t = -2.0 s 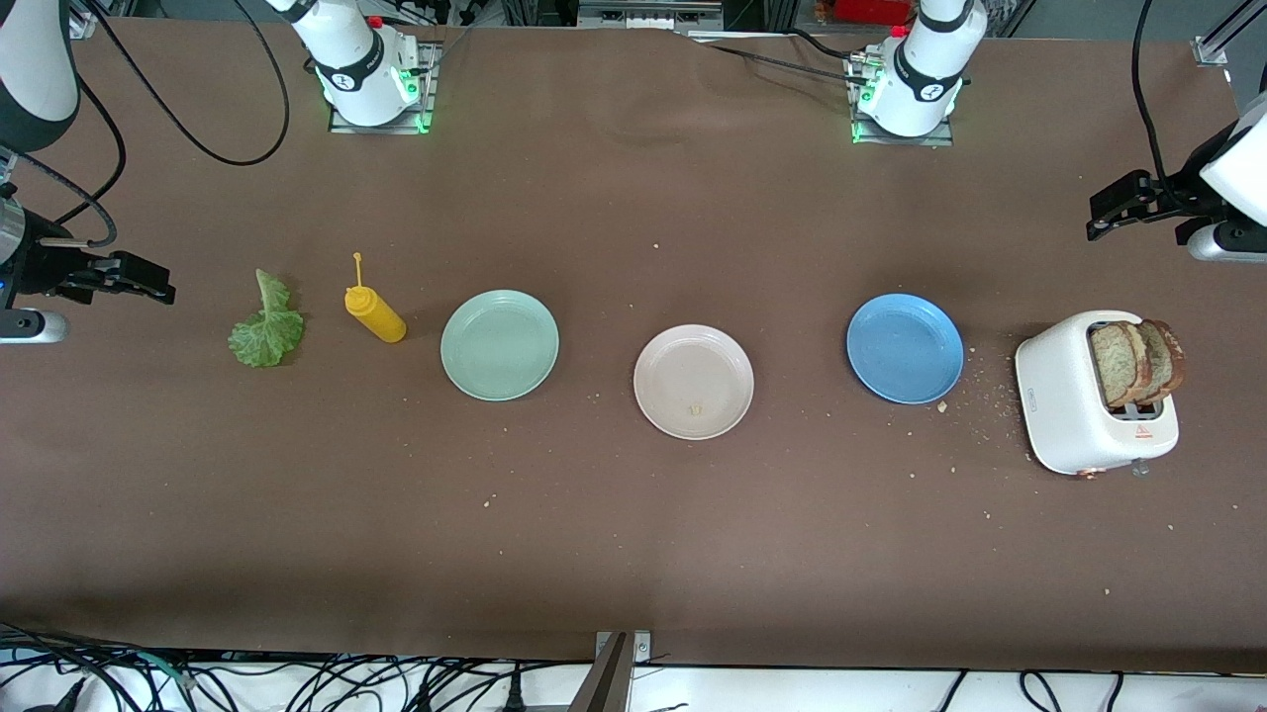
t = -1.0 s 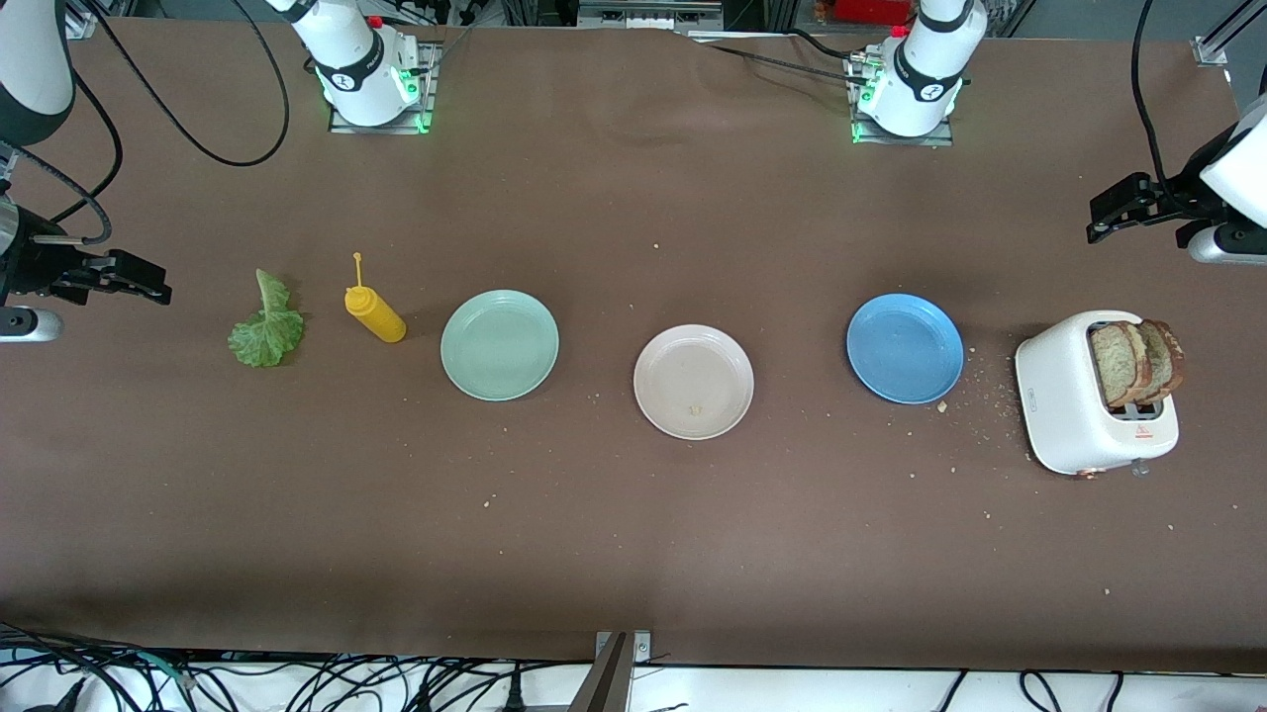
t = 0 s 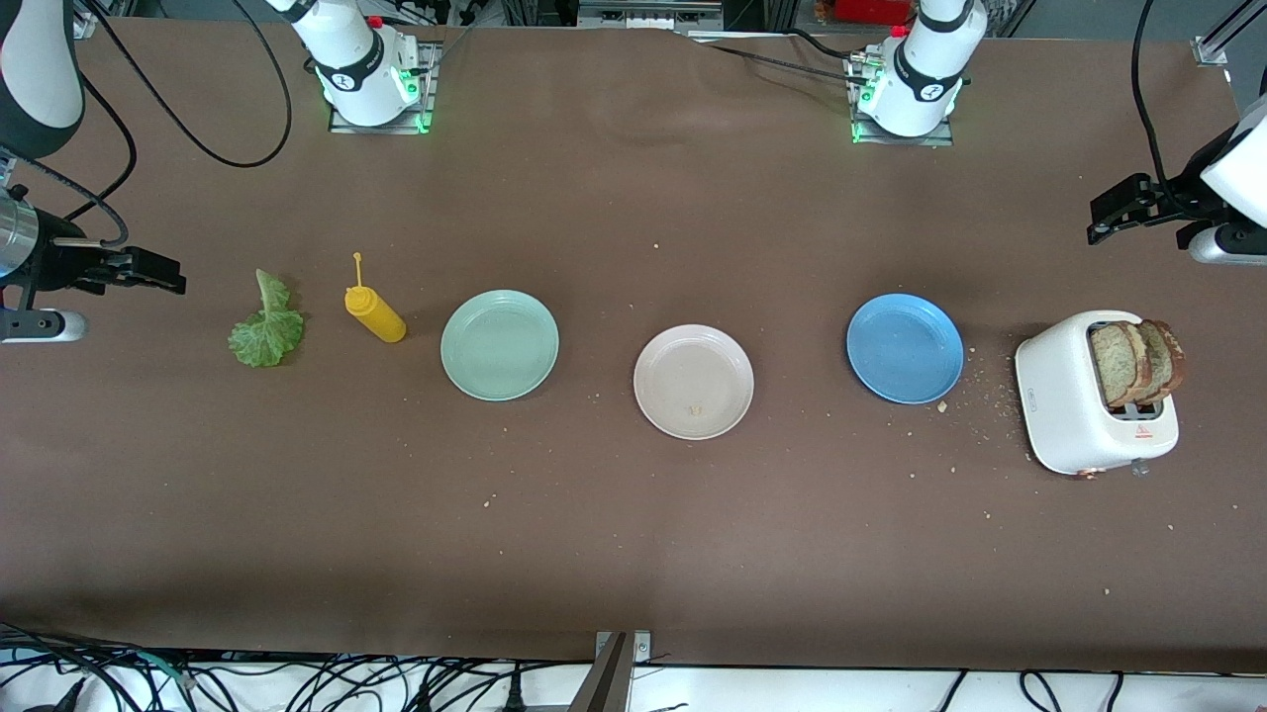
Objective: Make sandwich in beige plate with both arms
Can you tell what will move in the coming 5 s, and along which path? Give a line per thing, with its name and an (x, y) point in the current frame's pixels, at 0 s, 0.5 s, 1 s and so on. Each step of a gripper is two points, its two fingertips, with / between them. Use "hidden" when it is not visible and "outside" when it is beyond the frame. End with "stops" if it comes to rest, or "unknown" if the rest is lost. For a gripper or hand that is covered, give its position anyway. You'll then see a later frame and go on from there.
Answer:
robot's left gripper: (1092, 237)/(1175, 241) (1093, 238)/(1176, 242) (1093, 238)/(1176, 242) (1092, 238)/(1175, 242) (1092, 240)/(1175, 244) (1092, 241)/(1175, 245) (1092, 241)/(1175, 245) (1092, 244)/(1175, 248) (1115, 292)/(1196, 297) (1113, 342)/(1185, 345) (1107, 348)/(1175, 351)

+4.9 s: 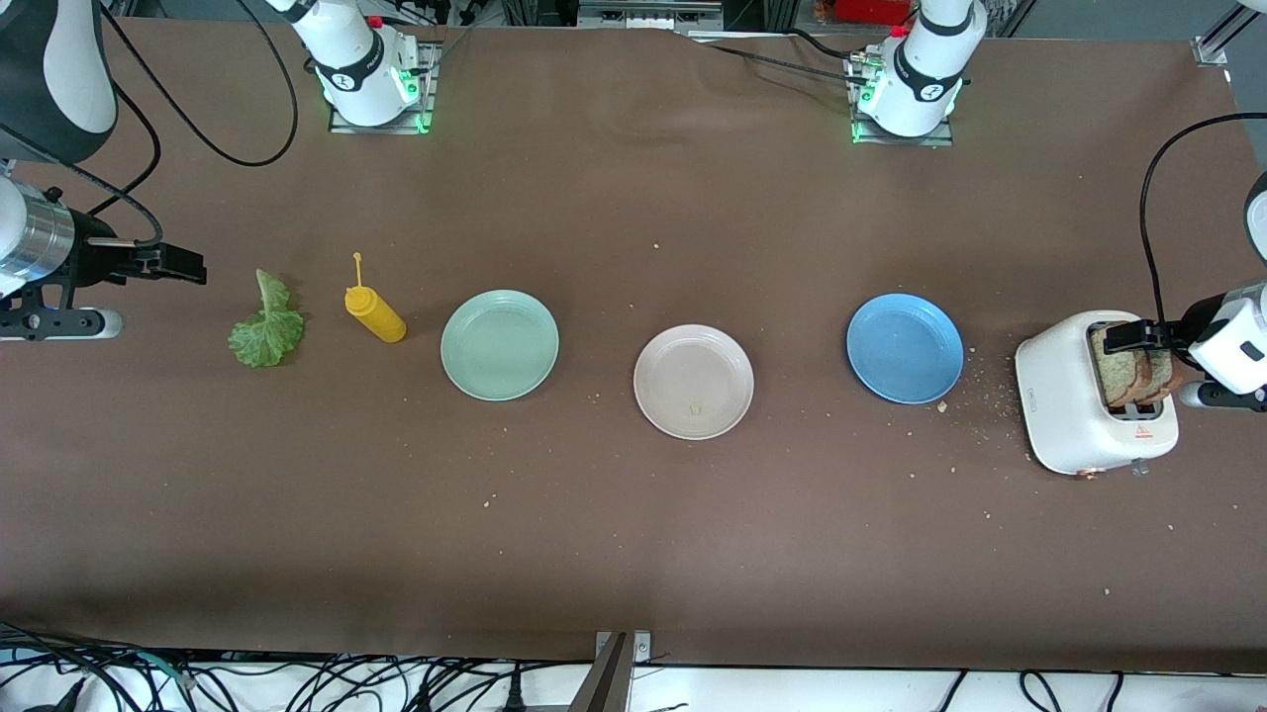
bread slice: (1115, 366) (1115, 366) (1115, 366) (1115, 366) (1115, 366) (1129, 366) (1171, 366) (1047, 369) (837, 376) (783, 385) (736, 386)
robot's left gripper: (1108, 347)/(1177, 350) (1098, 350)/(1166, 354) (1084, 354)/(1148, 358) (1084, 355)/(1131, 358) (1109, 354)/(1129, 354) (1137, 350)/(1143, 350) (1190, 347)/(1196, 347) (1061, 353)/(1066, 354) (849, 363)/(853, 364) (790, 380)/(793, 381) (747, 373)/(751, 374)

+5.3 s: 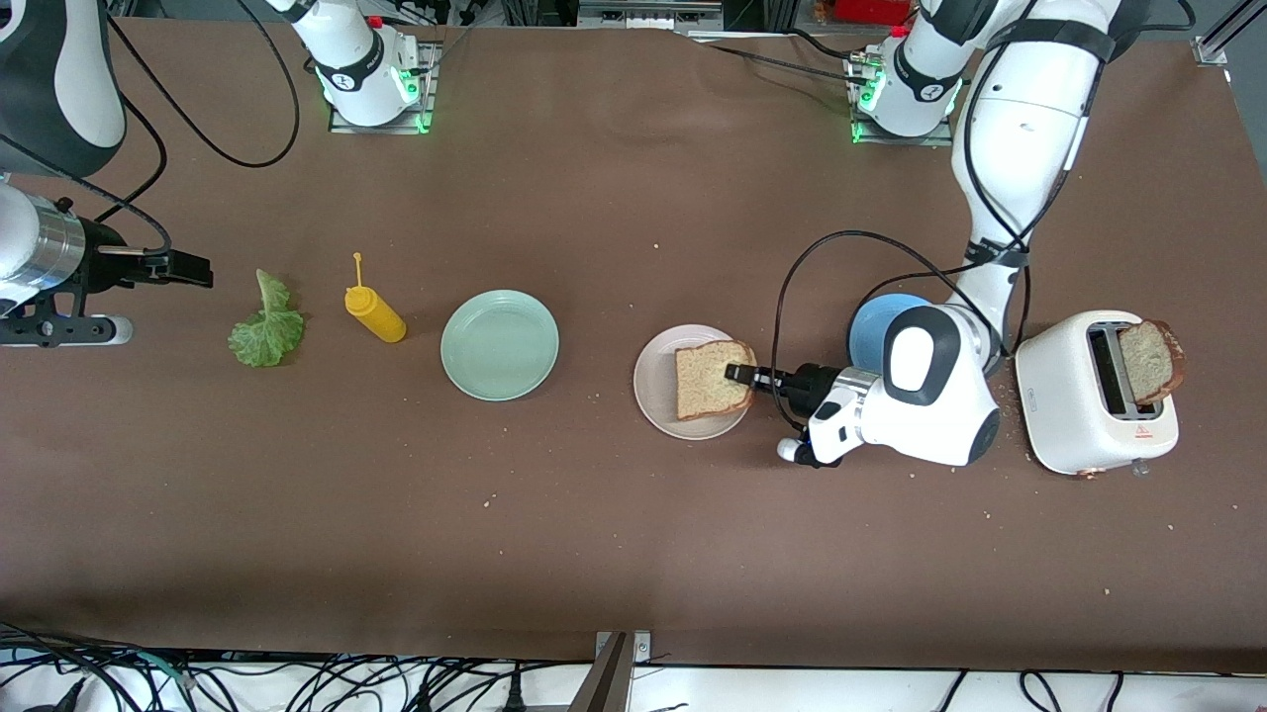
robot's left gripper: (726, 370)/(729, 371) (712, 363)/(715, 364) (708, 359)/(711, 361) (706, 364)/(728, 373) (736, 384)/(766, 395) (806, 419)/(834, 428) (905, 420)/(948, 433) (994, 397)/(1053, 411) (1057, 365)/(1123, 373) (1103, 325)/(1172, 328) (1102, 281)/(1175, 284)
robot's right gripper: (134, 280)/(206, 280) (134, 280)/(206, 280) (134, 280)/(206, 280) (135, 281)/(206, 281) (136, 281)/(207, 281) (135, 291)/(206, 283) (158, 321)/(200, 282) (205, 329)/(227, 276) (263, 322)/(272, 268) (309, 322)/(314, 269) (343, 335)/(347, 284)

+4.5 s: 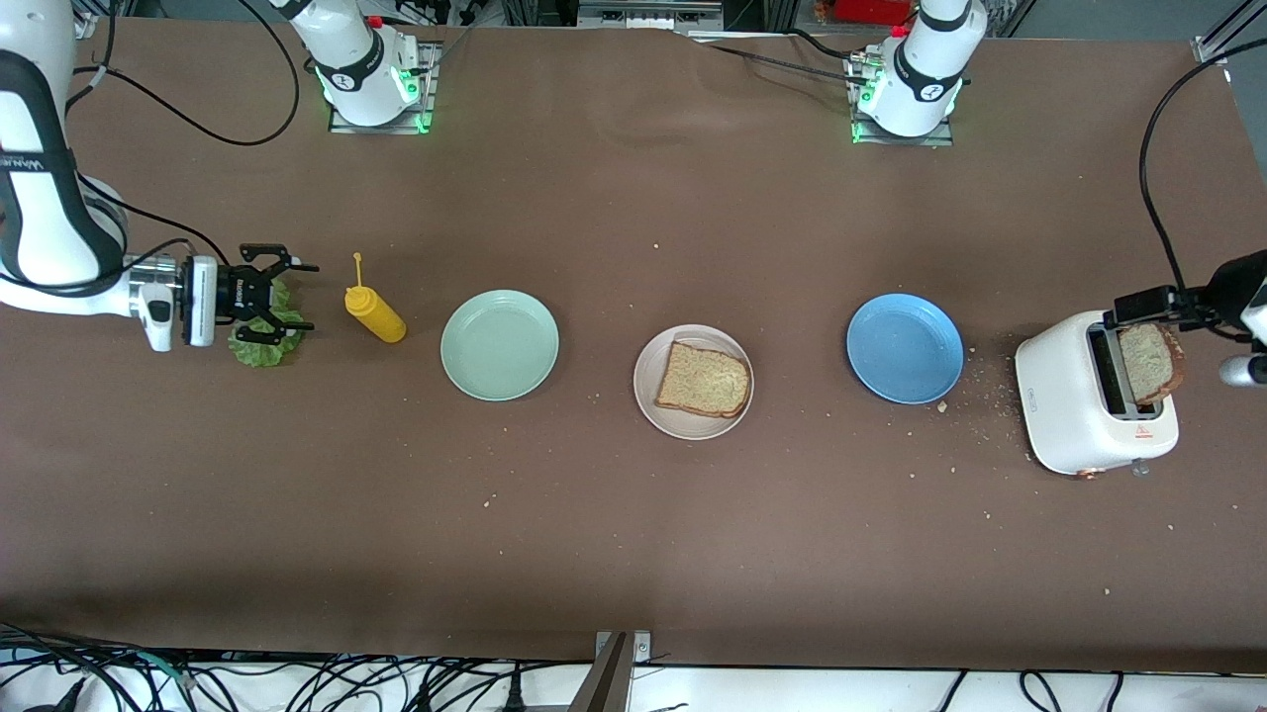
yellow mustard bottle: (374, 312) (374, 312) (375, 313) (378, 321) (386, 345) (392, 366) (449, 376) (513, 370) (558, 362) (574, 349) (587, 334)
robot's left gripper: (1107, 321)/(1176, 323) (1099, 279)/(1173, 282) (1064, 273)/(1141, 274) (1061, 270)/(1139, 271) (1058, 274)/(1134, 275) (1058, 277)/(1134, 278) (1057, 282)/(1133, 282) stops
robot's right gripper: (313, 323)/(317, 270) (345, 335)/(348, 285) (369, 343)/(372, 292) (393, 348)/(395, 309) (404, 363)/(405, 345) (401, 375)/(401, 368) (446, 382)/(447, 374) (490, 373)/(492, 366) (532, 367)/(534, 360) (552, 357)/(554, 351) (564, 341)/(566, 336)

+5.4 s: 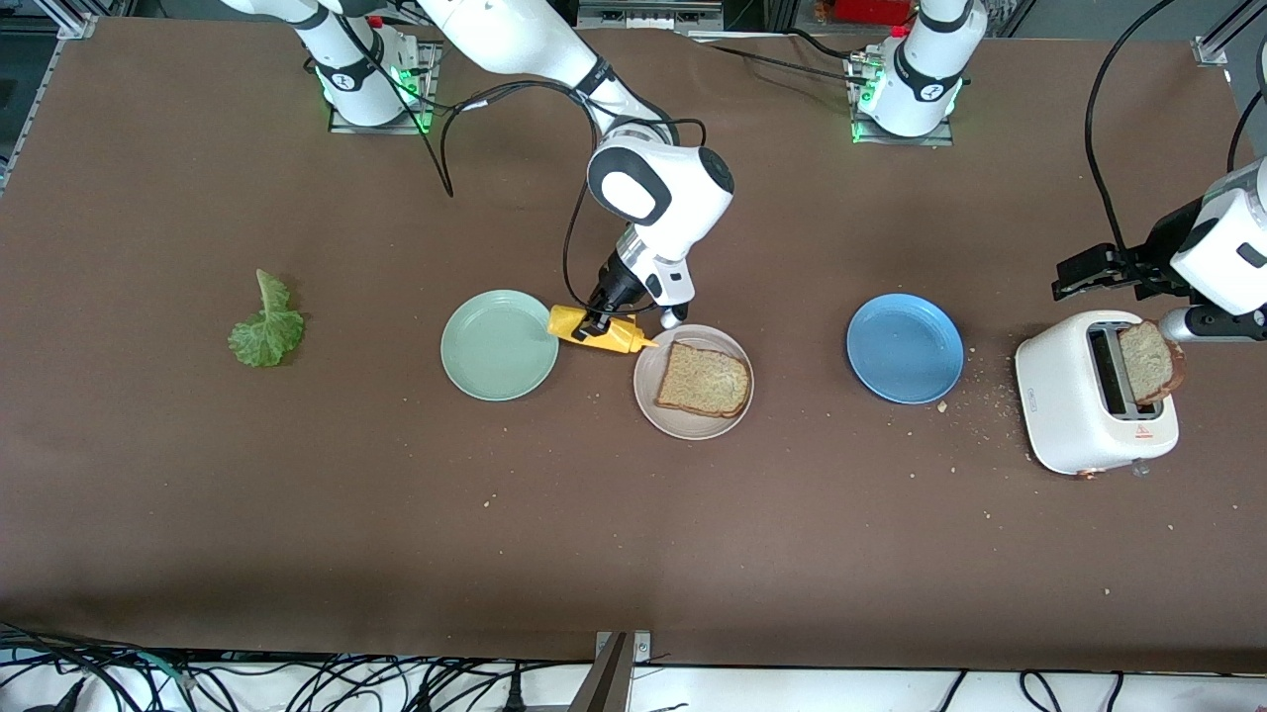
yellow mustard bottle: (596, 330) (596, 337) (574, 353) (513, 359) (438, 358) (363, 356) (356, 346) (363, 333) (367, 322) stops
robot's right gripper: (575, 338)/(576, 333) (578, 345)/(579, 340) (553, 362)/(554, 357) (489, 368)/(492, 360) (388, 372)/(390, 364) (359, 362)/(360, 354) (366, 330)/(365, 322) (382, 322)/(381, 315) (386, 331)/(385, 325) (385, 337)/(384, 322) (364, 356)/(361, 308)

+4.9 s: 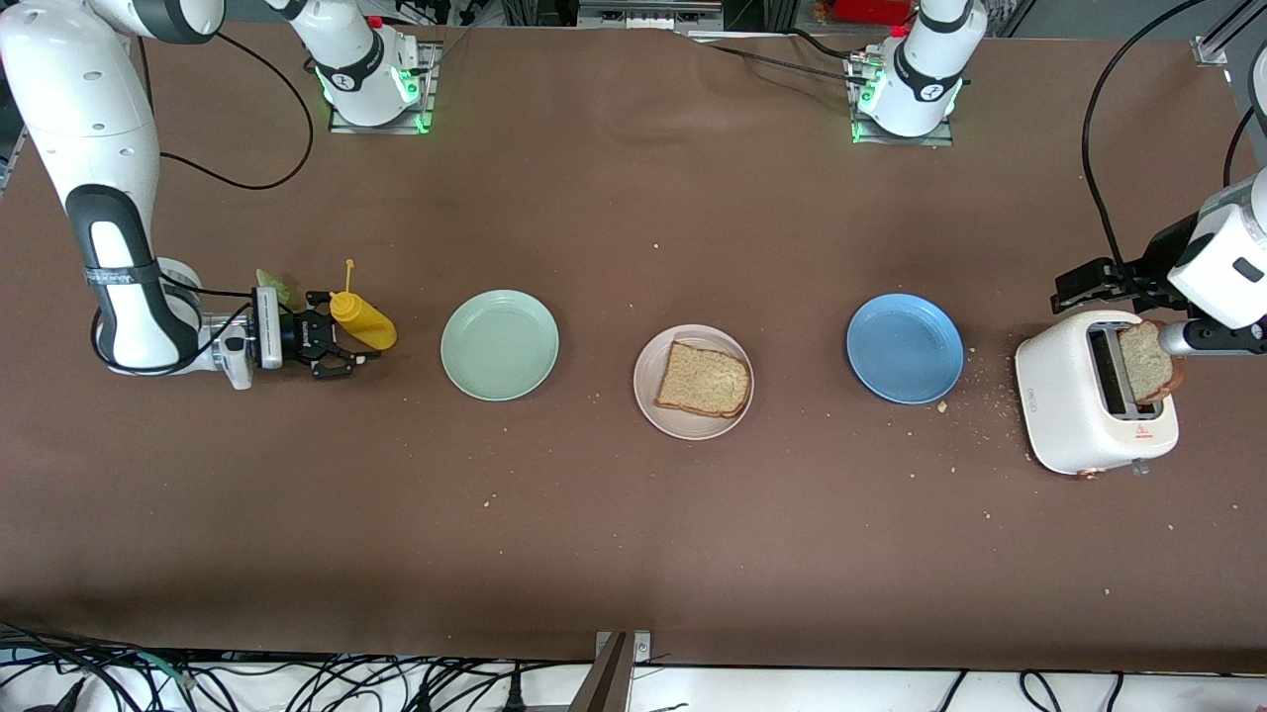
robot's right gripper: (379, 350)/(375, 311) (313, 361)/(312, 311) (224, 381)/(230, 329) (97, 359)/(126, 305) (37, 319)/(97, 283) (99, 305)/(161, 284) (187, 303)/(240, 291) (220, 307)/(271, 298) (238, 311)/(286, 304) (260, 312)/(281, 309) (259, 327)/(264, 326)

